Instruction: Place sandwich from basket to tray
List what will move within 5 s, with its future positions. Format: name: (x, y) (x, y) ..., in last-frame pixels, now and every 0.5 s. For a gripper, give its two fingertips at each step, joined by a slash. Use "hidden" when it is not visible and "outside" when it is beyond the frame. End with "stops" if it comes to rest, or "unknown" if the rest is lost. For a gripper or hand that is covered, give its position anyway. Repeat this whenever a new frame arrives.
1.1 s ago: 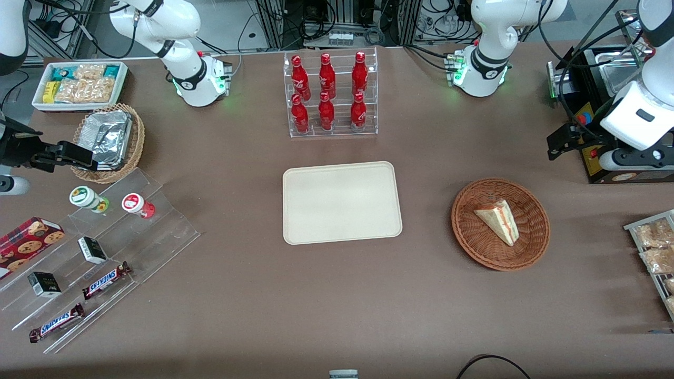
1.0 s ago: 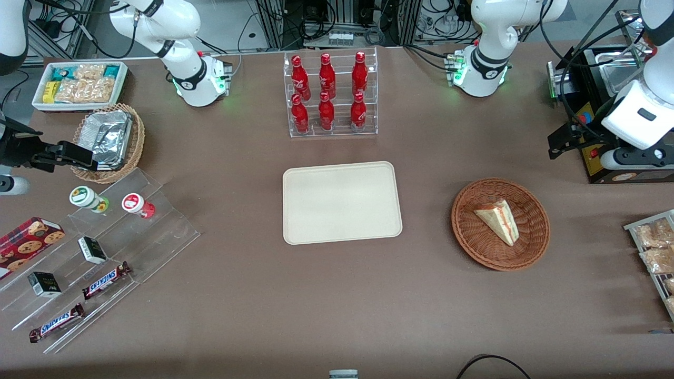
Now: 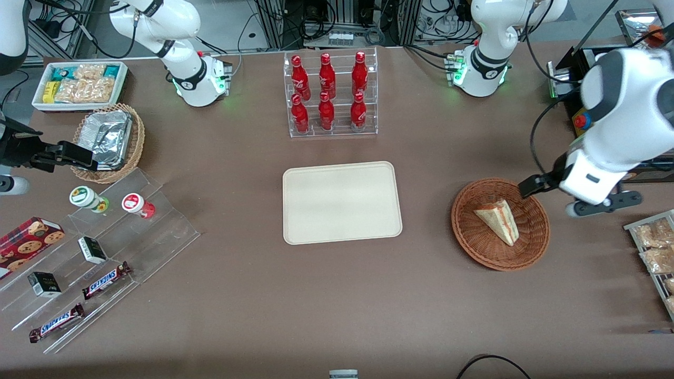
triangular sandwich: (499, 221) (499, 221) (499, 221) (499, 221) (499, 221) (499, 222) (499, 224) (498, 218) (459, 213) (384, 207) (349, 204)
gripper: (524, 195)/(560, 187) (500, 209)/(528, 197) (494, 215)/(518, 200) (490, 217)/(513, 203) (487, 219)/(509, 205) (488, 220)/(508, 208) (493, 217)/(500, 213) (499, 207)/(503, 205) (449, 195)/(455, 194) (379, 192)/(384, 191) (345, 192)/(350, 192)

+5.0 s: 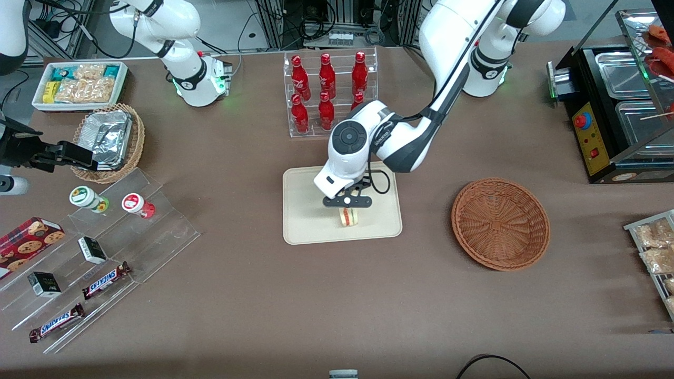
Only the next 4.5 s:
gripper: (344, 191)/(349, 191) (338, 186)/(342, 186) (337, 183)/(341, 183) (333, 180)/(352, 181) (356, 172)/(388, 169) (412, 157)/(449, 155) (487, 140)/(527, 143) (525, 135)/(569, 138) (531, 147)/(575, 150) (553, 159)/(599, 159)

